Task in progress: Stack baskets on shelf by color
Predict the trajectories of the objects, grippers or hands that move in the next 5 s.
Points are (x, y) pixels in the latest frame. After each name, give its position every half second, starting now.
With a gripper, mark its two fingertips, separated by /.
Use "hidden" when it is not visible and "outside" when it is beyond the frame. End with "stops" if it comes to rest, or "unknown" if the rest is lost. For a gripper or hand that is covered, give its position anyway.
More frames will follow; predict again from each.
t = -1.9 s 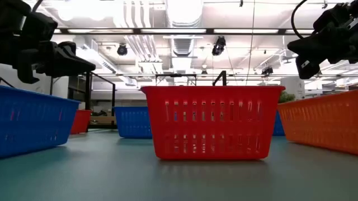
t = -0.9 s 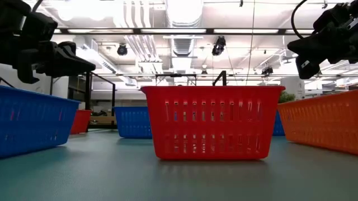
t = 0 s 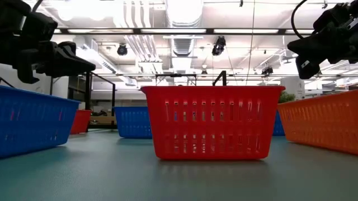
robot's left gripper: (94, 76)/(94, 76) (94, 76)/(94, 76) (94, 76)/(94, 76) (94, 76)/(94, 76) (98, 45)/(98, 45) (95, 17)/(95, 17) (90, 2)/(90, 2) (92, 2)/(92, 2) (119, 10)/(119, 10) (152, 23)/(152, 23) (152, 52)/(152, 52)
robot's right gripper: (290, 59)/(290, 59) (290, 59)/(290, 59) (290, 59)/(290, 59) (290, 59)/(290, 59) (291, 58)/(291, 58) (294, 57)/(294, 57) (298, 59)/(298, 59) (275, 46)/(275, 46) (280, 3)/(280, 3) outside outside

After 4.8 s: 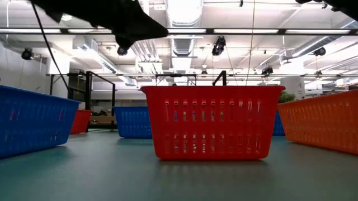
red plastic basket: (54, 122) (54, 122) (54, 122) (54, 122) (47, 120) (56, 85) (84, 69) (115, 82) (129, 90) (130, 96) (122, 102)
robot's left gripper: (166, 35)/(166, 35) (109, 60)/(109, 60) (35, 77)/(24, 76) (23, 108)/(10, 110) (19, 119)/(16, 120) (44, 75)/(44, 75) (136, 16)/(136, 16) (140, 71)/(140, 71) (129, 91)/(129, 91) (133, 93)/(133, 93) (122, 100)/(122, 100)

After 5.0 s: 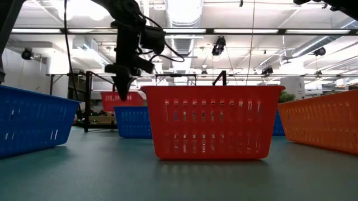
red plastic basket: (122, 102) (121, 102) (122, 105) (121, 106) (118, 106) stops
robot's left gripper: (122, 100)/(122, 100) (121, 100)/(121, 100) (118, 99)/(117, 100) (144, 82)/(143, 82) (154, 100)/(154, 101) (135, 99)/(135, 99) (143, 86)/(143, 86) (128, 93)/(128, 93) (128, 98)/(128, 98) (134, 90)/(134, 90) (158, 53)/(158, 53)

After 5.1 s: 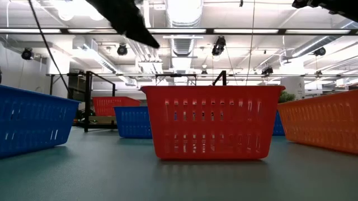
blue plastic basket: (146, 122) (146, 122) (146, 122) (146, 122) (146, 122) (146, 122) (146, 122) (148, 107) (151, 87) (154, 67) (157, 84)
robot's left gripper: (158, 47)/(158, 47) (145, 19)/(145, 19) (139, 14)/(139, 14) (124, 14)/(124, 14) (113, 7)/(113, 7) stops
robot's right gripper: outside outside outside (171, 21)/(171, 21) (154, 45)/(154, 45) (143, 67)/(146, 69) (130, 111)/(136, 109) (130, 126)/(135, 123) (136, 105)/(136, 105) (144, 60)/(144, 60) (150, 82)/(150, 82)

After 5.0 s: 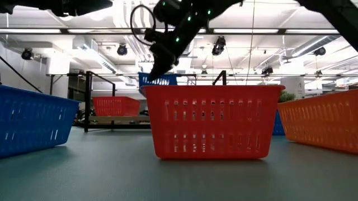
blue plastic basket: (158, 85) (158, 103) (156, 106) stops
robot's left gripper: (114, 5)/(114, 5) (114, 5)/(114, 5) (114, 5)/(114, 5) (114, 5)/(114, 5) (114, 4)/(114, 4) (114, 4)/(114, 4) (114, 4)/(114, 4) (120, 5)/(120, 5) (126, 6)/(126, 6) (131, 5)/(131, 5) (134, 9)/(134, 9)
robot's right gripper: (149, 82)/(149, 82) (151, 101)/(151, 101) (150, 103)/(150, 102) (134, 79)/(136, 78) (120, 81)/(120, 81) (124, 95)/(124, 95) (134, 83)/(134, 83) (155, 70)/(155, 70) (181, 61)/(181, 61) (192, 58)/(192, 58) (265, 45)/(263, 48)

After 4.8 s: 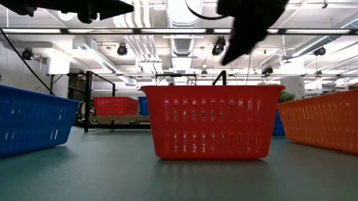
orange plastic basket: (328, 122) (328, 122) (328, 122) (326, 113) (288, 73) (214, 22) (203, 42) (191, 63) (195, 83) (195, 95) (195, 98)
robot's left gripper: (134, 10)/(134, 10) (134, 4)/(134, 4) outside outside outside outside outside stops
robot's right gripper: (223, 68)/(223, 68) (349, 37)/(332, 49) outside outside outside (207, 5)/(207, 5) (189, 46)/(189, 46) (188, 58)/(188, 58) (195, 80)/(195, 80) (197, 91)/(197, 91) (198, 93)/(198, 93)

